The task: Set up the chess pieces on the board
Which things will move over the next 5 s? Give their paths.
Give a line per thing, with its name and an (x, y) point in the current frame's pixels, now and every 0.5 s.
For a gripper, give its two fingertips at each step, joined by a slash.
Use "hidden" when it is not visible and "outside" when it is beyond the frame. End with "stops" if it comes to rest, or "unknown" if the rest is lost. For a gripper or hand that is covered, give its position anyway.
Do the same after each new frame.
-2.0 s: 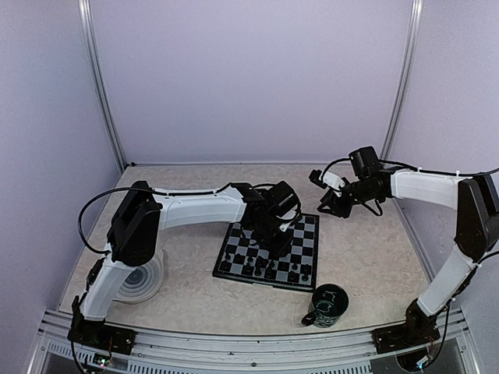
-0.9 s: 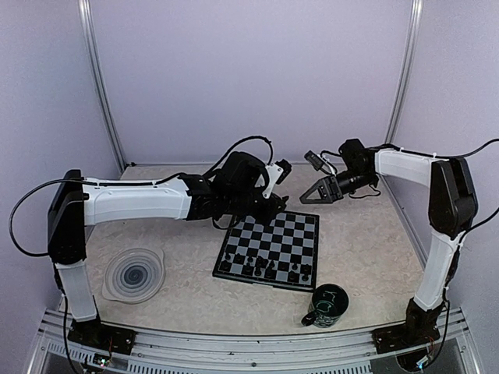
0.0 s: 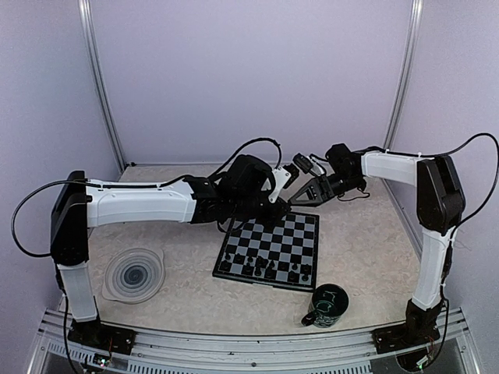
black chess piece: (288, 203) (290, 205) (282, 213) (247, 237) (236, 260) (235, 266) stops
robot's left gripper: (285, 207)/(289, 211) (277, 201)/(295, 219) (221, 134)/(253, 151) (193, 146)/(224, 157) (190, 137)/(223, 148) (191, 138)/(224, 150) stops
robot's right gripper: (291, 202)/(290, 203) (291, 203)/(290, 203) (287, 206)/(287, 205) (247, 237)/(246, 236) (235, 259)/(235, 257) (234, 265)/(234, 264) (235, 268)/(235, 264) (234, 265)/(234, 258) (253, 248)/(253, 236) (266, 260)/(265, 248) (264, 261)/(264, 251)

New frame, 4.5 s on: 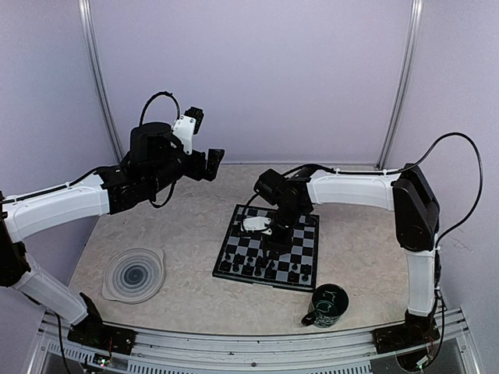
black chess piece: (262, 262) (262, 262) (262, 262) (262, 262) (262, 262) (269, 243) (279, 217) (285, 202) (285, 202) (284, 203) (278, 213)
robot's left gripper: (190, 142)/(223, 152) (190, 142)/(223, 152) (190, 142)/(223, 152) (190, 142)/(223, 152) (190, 142)/(223, 152) (192, 142)/(224, 152) (241, 166)/(255, 169) (277, 194)/(285, 194) (276, 197)/(284, 197) (282, 198)/(284, 198) (275, 208)/(277, 209)
robot's right gripper: (265, 259)/(265, 248) (264, 261)/(264, 250) (265, 259)/(264, 248) (266, 256)/(266, 246) (267, 254)/(267, 247) (273, 241)/(274, 237) (287, 203)/(287, 202) (286, 205)/(286, 203) (286, 205)/(285, 203) (285, 206)/(285, 204) (294, 208)/(291, 195)

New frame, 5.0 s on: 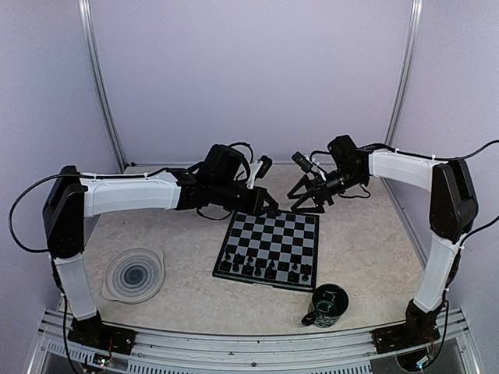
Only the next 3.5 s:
black chess piece: (278, 213) hidden hidden (281, 271) stops
robot's left gripper: (275, 207)/(277, 207) (285, 242)/(286, 243) (286, 259)/(288, 261) (284, 265)/(286, 267) (284, 268)/(286, 270) (282, 269)/(285, 272) (285, 264)/(289, 269) (275, 200)/(289, 210)
robot's right gripper: (293, 209)/(290, 197) (301, 207)/(305, 193) (302, 208)/(306, 193) (302, 208)/(307, 193) (302, 208)/(307, 194) (301, 209)/(307, 194) (302, 209)/(307, 194) (311, 171)/(324, 152)

